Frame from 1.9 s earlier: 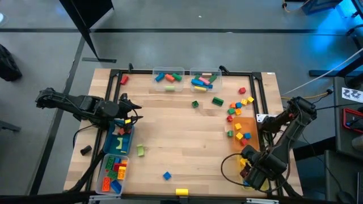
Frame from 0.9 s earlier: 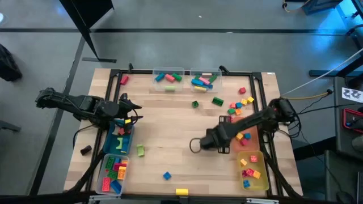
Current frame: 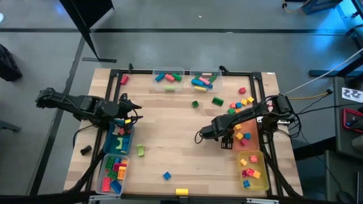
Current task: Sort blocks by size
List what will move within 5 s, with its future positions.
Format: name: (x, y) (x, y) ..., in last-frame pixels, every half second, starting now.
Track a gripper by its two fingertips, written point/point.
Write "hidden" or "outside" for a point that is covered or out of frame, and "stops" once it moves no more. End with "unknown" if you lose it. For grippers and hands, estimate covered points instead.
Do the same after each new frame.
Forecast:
small blue brick: (167, 176) (167, 176) (167, 176) (167, 176) (167, 176) (167, 176) (167, 176) (167, 176) (167, 176) (176, 170) (193, 157)
robot's left gripper: (142, 108)/(143, 116) (142, 108)/(143, 116) (142, 108)/(143, 116) (146, 109)/(147, 117) (161, 132)/(158, 140) (167, 155)/(162, 163) (168, 168)/(161, 174) (171, 173)/(164, 178) (171, 173)/(166, 177) (176, 171)/(172, 175) (197, 153)/(194, 158)
robot's right gripper: (230, 138)/(231, 130) (231, 137)/(231, 131) (228, 138)/(229, 132) (233, 164)/(235, 158) (250, 179)/(254, 174) (250, 177)/(254, 172) (249, 179)/(256, 171) (243, 182)/(250, 174) (243, 181)/(250, 173) (234, 180)/(240, 171) (208, 161)/(216, 154)

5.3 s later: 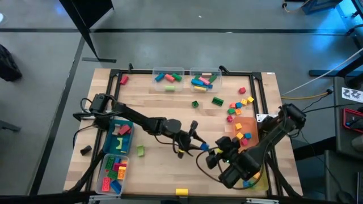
small blue brick: (204, 147) (207, 143) (207, 146) (206, 148) (209, 151) hidden hidden (252, 166) stops
robot's left gripper: (205, 145)/(203, 150) (208, 139)/(206, 144) (207, 145)/(205, 150) (206, 147)/(205, 151) (206, 144)/(204, 153) (202, 146)/(198, 154) (193, 138)/(190, 146) (171, 119)/(169, 128) (157, 117)/(156, 125) stops
robot's right gripper: (207, 148)/(215, 142) (205, 148)/(213, 143) (203, 147)/(212, 142) (203, 148)/(206, 146) (207, 155)/(210, 152) (236, 165)/(239, 162) (245, 164)/(250, 159) (224, 140)/(229, 136) (202, 113)/(207, 108) (191, 100)/(200, 95) (191, 106)/(199, 101)

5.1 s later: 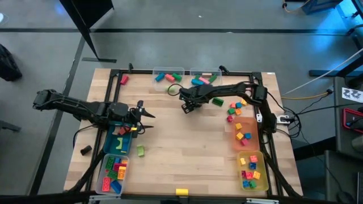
robot's right gripper: (191, 107)/(199, 102) (196, 110)/(199, 108) (209, 137)/(213, 133) (226, 160)/(229, 155) (244, 180)/(248, 175) (252, 187)/(258, 179) (232, 170)/(236, 160) (212, 134)/(215, 125) (221, 112)/(224, 104) (217, 108)/(222, 101) (216, 104)/(220, 97)

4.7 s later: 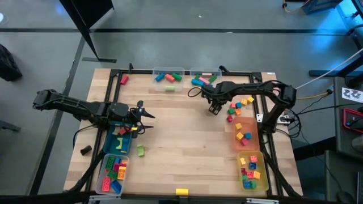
long dark green brick: hidden hidden hidden hidden hidden (178, 123) (177, 122) (175, 120) (173, 120) (173, 119) (170, 118)
robot's left gripper: (155, 118)/(154, 126) (155, 118)/(154, 126) (155, 118)/(154, 126) (155, 118)/(154, 126) (158, 118)/(157, 125) (168, 120)/(167, 128) (173, 116)/(174, 123) (174, 115)/(175, 122) stops
robot's right gripper: (218, 105)/(222, 98) (216, 105)/(221, 99) (215, 108)/(218, 105) (204, 119)/(206, 115) (185, 127)/(186, 122) (178, 127)/(179, 122) (176, 126)/(178, 120) (174, 125)/(176, 120) stops

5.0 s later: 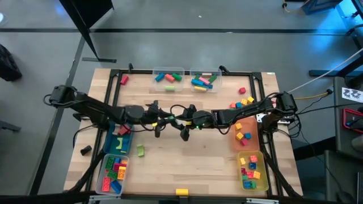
long dark green brick: (170, 118) (138, 146) (111, 164) (110, 164) (111, 163) (114, 160) stops
robot's left gripper: (175, 116)/(175, 119) (146, 141)/(144, 144) (116, 159)/(117, 162) (114, 157)/(115, 159) (118, 161)/(118, 164) (139, 152)/(138, 156) (149, 156)/(147, 160) (156, 154)/(152, 162) (150, 151)/(143, 156) (146, 152)/(138, 156) (146, 152)/(139, 155)
robot's right gripper: (172, 125)/(175, 118) (175, 139)/(176, 130) stops

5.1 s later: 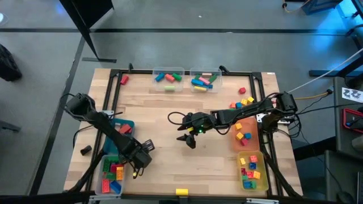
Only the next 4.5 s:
robot's left gripper: (146, 152)/(139, 155) (150, 154)/(146, 157) (137, 136)/(135, 140) (129, 129)/(126, 135) (141, 138)/(139, 143) (171, 163)/(169, 169) (176, 175)/(174, 181) (175, 182)/(171, 187) (179, 186)/(175, 191) (177, 187)/(173, 193)
robot's right gripper: (177, 139)/(178, 130) (177, 140)/(178, 132) (179, 146)/(179, 137) (183, 159)/(181, 149) (185, 159)/(184, 150) (193, 170)/(191, 161) (202, 184)/(199, 173) (199, 184)/(197, 173) (196, 190)/(191, 180) (193, 185)/(189, 174)

